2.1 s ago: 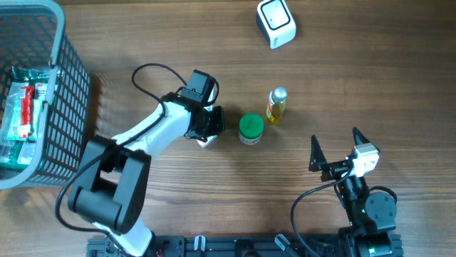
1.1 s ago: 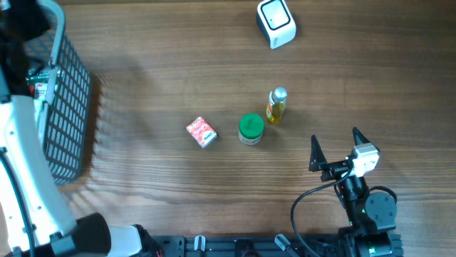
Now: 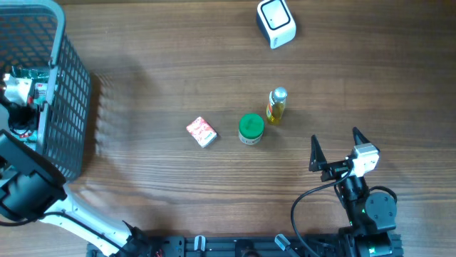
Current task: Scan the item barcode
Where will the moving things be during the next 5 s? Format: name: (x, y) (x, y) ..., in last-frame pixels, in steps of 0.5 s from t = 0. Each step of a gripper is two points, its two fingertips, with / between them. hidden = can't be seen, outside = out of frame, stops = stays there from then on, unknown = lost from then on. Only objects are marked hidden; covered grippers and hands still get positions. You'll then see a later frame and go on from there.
small pink tissue pack: (202, 132) (202, 132) (202, 132) (202, 132) (202, 132) (202, 132) (218, 131) (224, 131) stops
green and white pouch: (23, 118) (23, 118) (12, 84) (26, 44) (158, 80) (162, 140) (192, 126) (190, 123) (186, 123) (181, 124) (181, 124)
robot's left gripper: (16, 119)/(50, 122) (32, 121)/(33, 121) (7, 79)/(8, 79) (10, 16)/(12, 15) (156, 81)/(157, 81) (166, 137)/(167, 136) (198, 129)/(199, 129) (195, 124)/(196, 124) (188, 126)/(191, 126) (176, 122)/(206, 126) (140, 84)/(175, 77)

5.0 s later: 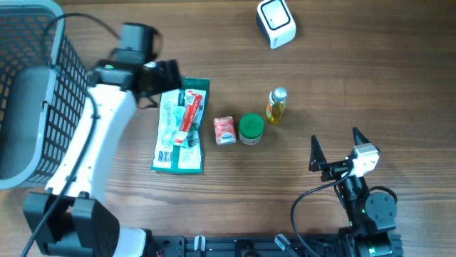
yellow bottle with silver cap: (276, 106) (276, 106) (276, 106) (276, 106) (276, 106) (276, 106) (276, 106) (276, 106) (276, 106) (278, 103) (284, 95)
robot's left gripper: (140, 84)/(175, 77) (113, 89)/(146, 74) stops
robot's right gripper: (311, 134)/(350, 127) (311, 134)/(350, 127) (310, 135)/(349, 128) (317, 119)/(361, 112) (299, 71)/(340, 71) (273, 87)/(306, 88) (266, 100)/(295, 101) (265, 99)/(289, 99) (266, 107)/(287, 106) (269, 104)/(283, 103) (282, 85)/(294, 87)

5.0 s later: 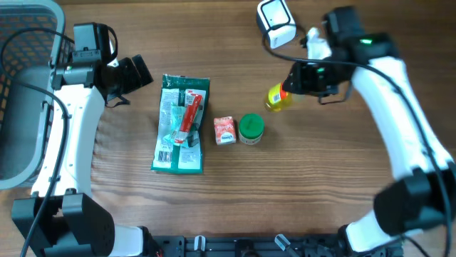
yellow bottle with silver cap: (284, 95) (268, 114) (262, 123) (269, 115) (295, 80) (300, 49) (292, 20) (282, 4) (285, 6) hidden (356, 98)
robot's right gripper: (282, 85)/(294, 87) (264, 100)/(269, 101) (263, 105)/(267, 106) (264, 105)/(268, 104) (280, 88)/(292, 88) (297, 32)/(312, 29) (279, 24)/(289, 17) (270, 18)/(277, 10) (272, 20)/(277, 11) (313, 8)/outside (365, 68)/(381, 69)

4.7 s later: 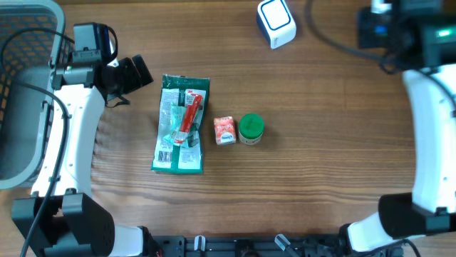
yellow bottle with silver cap: hidden (356, 98) (355, 109) (355, 114) stops
jar with green lid: (251, 128) (251, 128) (251, 128) (251, 128) (251, 128) (251, 128) (251, 129) (252, 129) (255, 121) (256, 114) (254, 113)
robot's right gripper: (358, 20)/(376, 18) (354, 91)/(368, 93) (347, 105)/(372, 109) (354, 56)/(395, 63) (250, 71)/(285, 84) (235, 107)/(261, 122) (241, 123)/(265, 138) (242, 127)/(264, 131) (246, 121)/(267, 120) (241, 117)/(272, 111) (247, 111)/(271, 116)

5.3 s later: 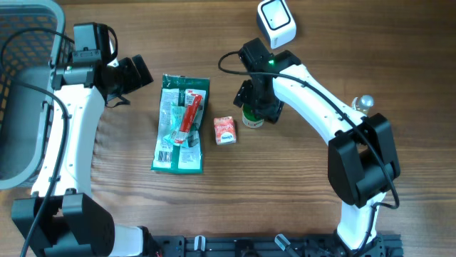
jar with green lid: (254, 112) (255, 113) (255, 113) (255, 113) (255, 113) (253, 115) (250, 118) (240, 127) (227, 138) stops
robot's right gripper: (244, 108)/(265, 120) (245, 108)/(262, 122) (247, 113)/(267, 118) (243, 120)/(274, 115) (245, 114)/(277, 117) (247, 117)/(273, 120) (249, 116)/(269, 121) (215, 123)/(233, 135) (214, 126)/(232, 141) stops

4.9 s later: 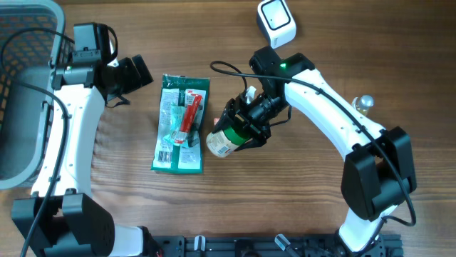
jar with green lid: (227, 140) (234, 135) (268, 72) hidden hidden hidden hidden hidden hidden (304, 108) (304, 108)
robot's right gripper: (214, 127)/(232, 143) (223, 126)/(242, 139) (253, 71)/(276, 72) (265, 7)/(289, 5) (280, 7)/(300, 6) (271, 15)/(290, 13) (274, 13)/(294, 10) (289, 89)/(312, 90) (295, 112)/(317, 113) (297, 113)/(321, 113) (264, 89)/(291, 90)

